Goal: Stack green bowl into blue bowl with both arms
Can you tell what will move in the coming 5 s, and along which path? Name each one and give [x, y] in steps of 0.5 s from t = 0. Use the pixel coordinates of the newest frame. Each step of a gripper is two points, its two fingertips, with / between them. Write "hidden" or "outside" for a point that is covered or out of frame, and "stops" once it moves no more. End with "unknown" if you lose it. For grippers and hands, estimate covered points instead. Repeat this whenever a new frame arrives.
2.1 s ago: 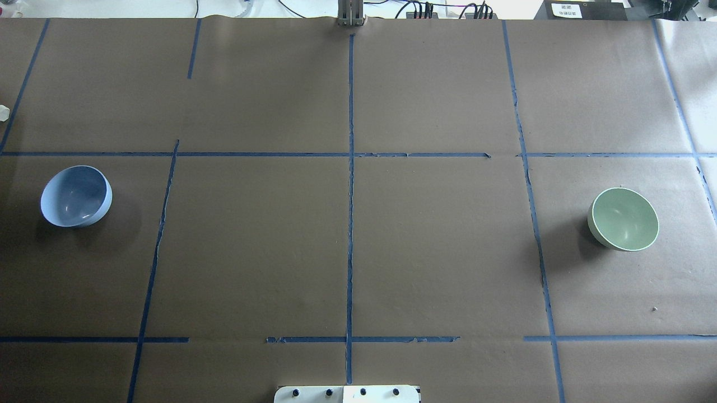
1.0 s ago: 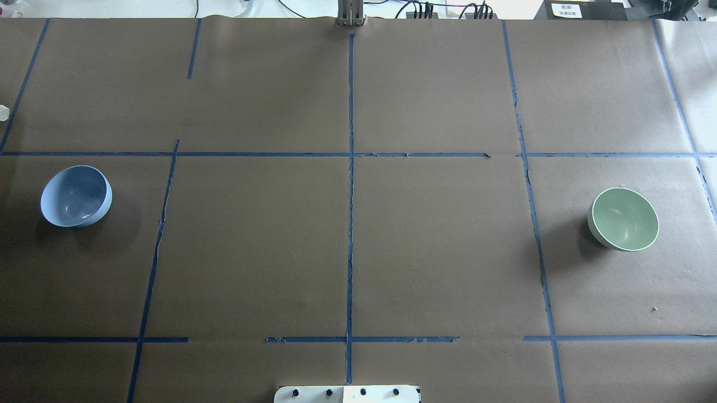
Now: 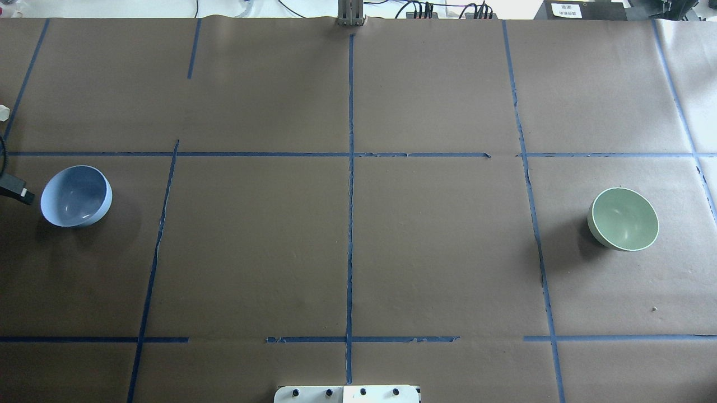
blue bowl: [76, 197] [77, 201] [88, 210] [149, 188] [250, 174] [336, 212] [358, 222] [353, 217] stops
robot's left gripper: outside/[31, 204] [38, 232]/[75, 230] [66, 228]/[77, 227] [122, 188]/[126, 188] [251, 194]/[255, 193] [329, 236]/[333, 234] [332, 245]/[336, 243] [321, 247]/[343, 239] [291, 209]/[331, 191] [262, 184]/[302, 163] [259, 183]/[300, 161]
robot's right gripper: outside outside outside outside outside [716, 176]/outside [713, 177]/outside [712, 178]/outside [696, 182]/outside [639, 214]/[673, 214] [620, 232]/[646, 234]

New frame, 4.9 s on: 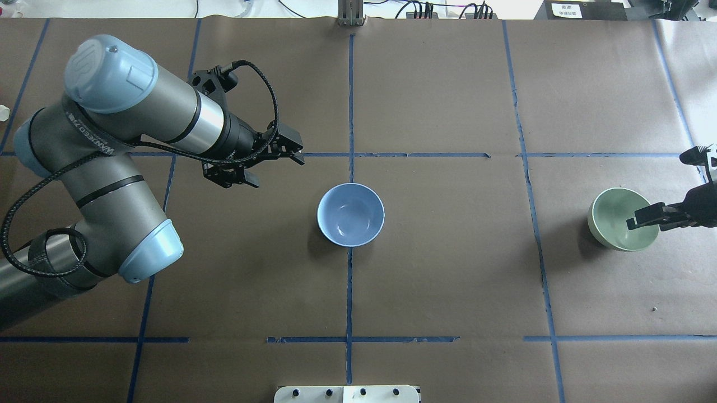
green bowl: [623, 219] [612, 222] [521, 205] [398, 203] [356, 208] [350, 212] stops
robot's left gripper: [259, 183]/[300, 162] [257, 178]/[298, 157] [241, 166]/[282, 142] [238, 164]/[279, 140] [238, 165]/[279, 141] [238, 166]/[279, 142] [233, 165]/[274, 141] [175, 167]/[216, 154] [48, 156]/[91, 164] outside outside
robot's right gripper: [620, 230]/[651, 231] [621, 232]/[629, 233] [513, 216]/[515, 217] [384, 223]/[385, 224] [365, 218]/[367, 219] [365, 221]/[373, 226] [386, 183]/[420, 207] [548, 149]/[583, 171] [685, 155]/outside outside outside

